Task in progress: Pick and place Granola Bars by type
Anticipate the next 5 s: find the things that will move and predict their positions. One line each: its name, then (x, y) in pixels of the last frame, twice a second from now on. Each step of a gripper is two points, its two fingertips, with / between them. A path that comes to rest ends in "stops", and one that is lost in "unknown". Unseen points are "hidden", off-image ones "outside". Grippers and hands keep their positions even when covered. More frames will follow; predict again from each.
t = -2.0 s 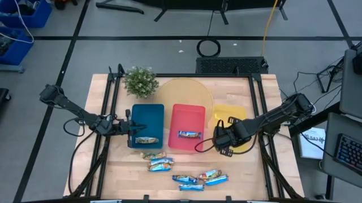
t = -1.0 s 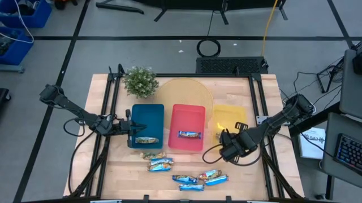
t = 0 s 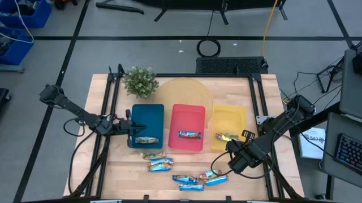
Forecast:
robot's left gripper: (147, 126)/(147, 128) (147, 126)/(147, 128) (147, 127)/(147, 128) (147, 127)/(147, 128) (147, 127)/(147, 128) (147, 127)/(147, 128) (147, 126)/(147, 127) (147, 126)/(147, 127) (155, 130)/(156, 139) (164, 134)/(165, 144) (163, 145)/(161, 157)
robot's right gripper: (238, 149)/(238, 149) (240, 152)/(240, 152) (242, 146)/(242, 146) (251, 145)/(251, 145) (246, 157)/(246, 157) (244, 158)/(244, 158) (239, 160)/(239, 160) (233, 152)/(233, 152) (227, 144)/(227, 144) (227, 146)/(227, 146) (221, 135)/(221, 135)

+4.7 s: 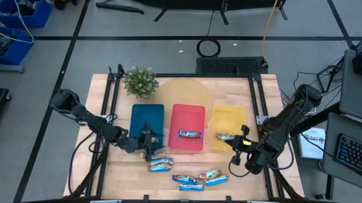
light blue and orange granola bar: (159, 167) (159, 167) (159, 167) (159, 170) (159, 173) (158, 176) (149, 147) (147, 138) (147, 136) (148, 132) (148, 131)
robot's left gripper: (165, 137)/(165, 147) (161, 148)/(159, 160) (159, 165)/(156, 176) (160, 163)/(158, 175) (158, 168)/(157, 175) (157, 173)/(157, 175) (149, 147)/(148, 149) (145, 136)/(145, 138) (146, 135)/(146, 139) (148, 131)/(148, 140) (164, 150)/(162, 161)
robot's right gripper: (224, 142)/(224, 142) (219, 132)/(219, 132) (217, 135)/(217, 135) stops

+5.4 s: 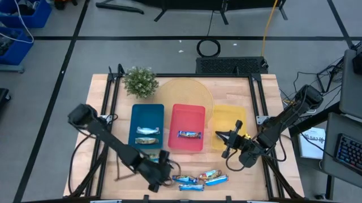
dark blue granola bar: (185, 179) (185, 179) (185, 179) (185, 179) (185, 179) (185, 179) (185, 179) (186, 172) (190, 152) (187, 139) (183, 143)
bright blue granola bar: (192, 187) (192, 187) (192, 187) (192, 187) (192, 187) (192, 187) (191, 189) (190, 193) stops
robot's left gripper: (173, 168)/(170, 179) (167, 157)/(165, 166) (160, 156)/(159, 162) (169, 165)/(165, 176) (178, 172)/(174, 182) (182, 168)/(179, 179) (181, 170)/(178, 178) (181, 171)/(180, 173) (184, 155)/(183, 156) (180, 134)/(180, 135) (179, 134)/(179, 140)
robot's right gripper: (215, 132)/(215, 132) (214, 133)/(214, 133) (209, 132)/(209, 132) (208, 130)/(208, 130) stops

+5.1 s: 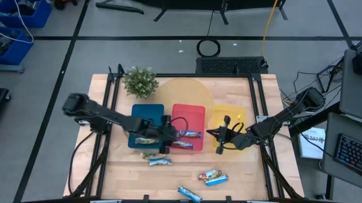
robot's left gripper: (178, 132)/(177, 140) (151, 131)/(151, 131) (147, 130)/(147, 130) stops
robot's right gripper: (206, 131)/(206, 131) (206, 132)/(206, 132) (205, 127)/(205, 127) (205, 143)/(205, 143) (208, 186)/(208, 180) (216, 190)/(216, 182) (223, 186)/(223, 180) (224, 188)/(224, 184) (216, 185)/(216, 180) (209, 180)/(207, 171) (211, 179)/(209, 171)

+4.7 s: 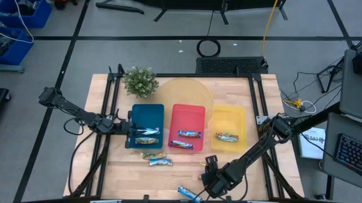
red and green granola bar: (210, 175) (207, 169) (213, 149) (225, 126) (229, 128) hidden (228, 129) stops
robot's left gripper: (147, 130)/(147, 132) (147, 130)/(147, 132) (147, 130)/(147, 132) (147, 130)/(147, 132) (147, 130)/(147, 132) (147, 133)/(146, 135) (146, 130)/(146, 132) (147, 125)/(147, 125) (151, 127)/(152, 129) (165, 138)/(166, 146) (162, 154)/(162, 162)
robot's right gripper: (210, 181)/(207, 171) (210, 176)/(209, 170) (206, 156)/(206, 155) (229, 125)/(229, 124) (231, 129)/(231, 128) (226, 131)/(228, 124) (208, 129)/(209, 125) (201, 135)/(201, 135) (202, 125)/(202, 125) (201, 129)/(201, 129) (201, 129)/(201, 129)

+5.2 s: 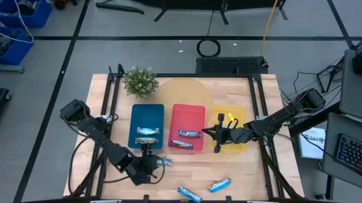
light blue and orange granola bar: (161, 162) (161, 162) (160, 162) (156, 173) (156, 173) (155, 171) (151, 156) (148, 142) (146, 135) stops
robot's left gripper: (159, 158)/(159, 167) (154, 162)/(153, 170) (153, 163)/(152, 171) (150, 173)/(149, 182) (155, 173)/(153, 181) (153, 173)/(152, 180) (149, 170)/(149, 172) (140, 133)/(140, 134) (141, 136)/(141, 139) (144, 133)/(143, 140) (146, 130)/(146, 131)

